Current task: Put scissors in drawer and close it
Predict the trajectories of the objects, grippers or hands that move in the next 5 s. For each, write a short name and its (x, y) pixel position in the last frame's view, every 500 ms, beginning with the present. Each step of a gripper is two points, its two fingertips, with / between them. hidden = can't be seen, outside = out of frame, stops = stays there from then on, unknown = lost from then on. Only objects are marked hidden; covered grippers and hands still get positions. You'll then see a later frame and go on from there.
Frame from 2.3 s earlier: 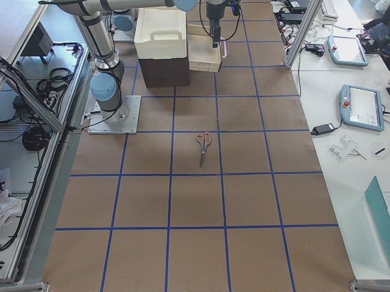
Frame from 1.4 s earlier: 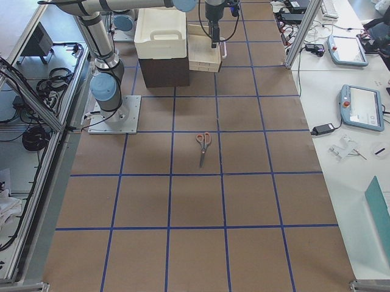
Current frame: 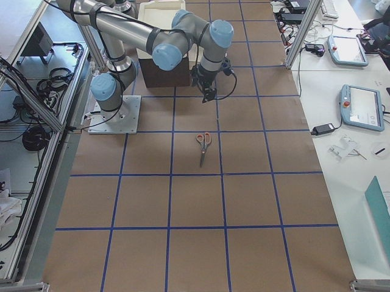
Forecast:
robot's right gripper: (194, 87)/(203, 102) (184, 107)/(193, 123) (184, 119)/(196, 132) (192, 137)/(208, 146) (193, 138)/(211, 143) (193, 142)/(210, 145) (193, 147)/(209, 149) (192, 148)/(208, 149) (192, 148)/(208, 149) (194, 149)/(207, 150) (197, 150)/(204, 150)

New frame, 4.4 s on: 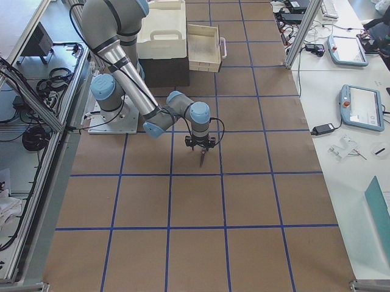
orange-handled scissors: (203, 147) (202, 147) (202, 146) (209, 132) (216, 117) (218, 98) (216, 76) (215, 54) (212, 43) (208, 41) (206, 40)
robot's right gripper: (193, 149)/(207, 150) (196, 149)/(205, 150) (199, 150)/(205, 150) (203, 145)/(210, 145) (213, 125)/(219, 125) (219, 89)/(225, 89) (216, 62)/(223, 63) (212, 51)/(218, 52) (208, 46)/(214, 47) (204, 44)/(209, 44) (202, 43)/(207, 43)

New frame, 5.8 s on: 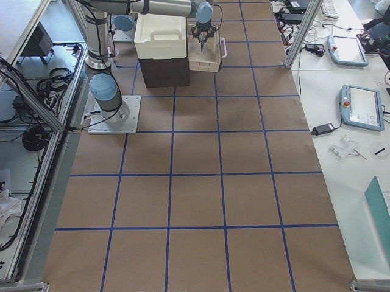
robot's right gripper: (199, 43)/(205, 43) (198, 43)/(203, 43) (196, 42)/(204, 43) (194, 39)/(208, 40) (199, 34)/(215, 36) (203, 32)/(218, 38) (201, 27)/(208, 38) (203, 26)/(206, 37) (204, 26)/(206, 38) stops

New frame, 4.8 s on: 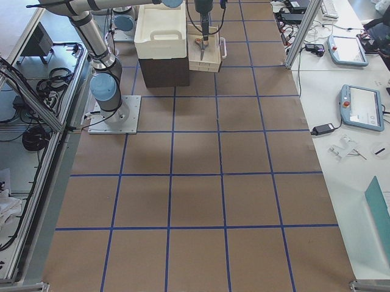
robot's left gripper: outside outside outside outside outside outside (231, 3)/(233, 12) (239, 20)/(241, 29) (236, 31)/(237, 40) (234, 36)/(234, 45) (229, 37)/(230, 46)

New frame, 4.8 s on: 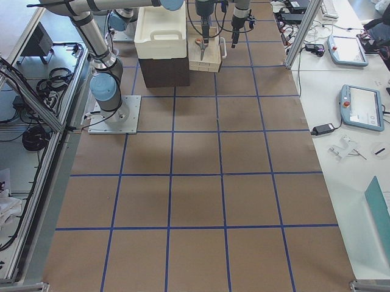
orange-handled scissors: (202, 47) (200, 47) (199, 47) (198, 47) (198, 46) (196, 46) (194, 45) (192, 45) stops
wooden drawer with white handle: (205, 48) (203, 48) (202, 47) (201, 47) (200, 46) (198, 46) (196, 45) (194, 45) stops
robot's left gripper: (231, 37)/(231, 46) (227, 36)/(228, 45) (225, 34)/(225, 43) (222, 32)/(223, 40) (219, 28)/(219, 37) (216, 27)/(216, 36) (212, 26)/(212, 34) (208, 23)/(208, 32) (206, 22)/(206, 31) (216, 27)/(216, 36) (219, 33)/(220, 42)

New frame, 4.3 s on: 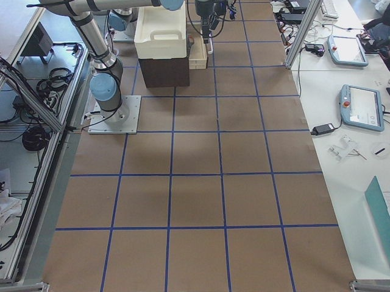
wooden drawer with white handle: (191, 46) (191, 46) (191, 46) (191, 46) (188, 45) (186, 45) (185, 45) (183, 45) (179, 45) (176, 46) (174, 46)
robot's left gripper: (209, 23)/(210, 32) (219, 31)/(220, 39) (217, 34)/(218, 43) (213, 34)/(213, 43) (209, 32)/(210, 41) (207, 32)/(208, 41) (206, 32)/(206, 41) (204, 31)/(204, 40) (200, 31)/(200, 40) (197, 30)/(197, 40) (195, 29)/(195, 39)

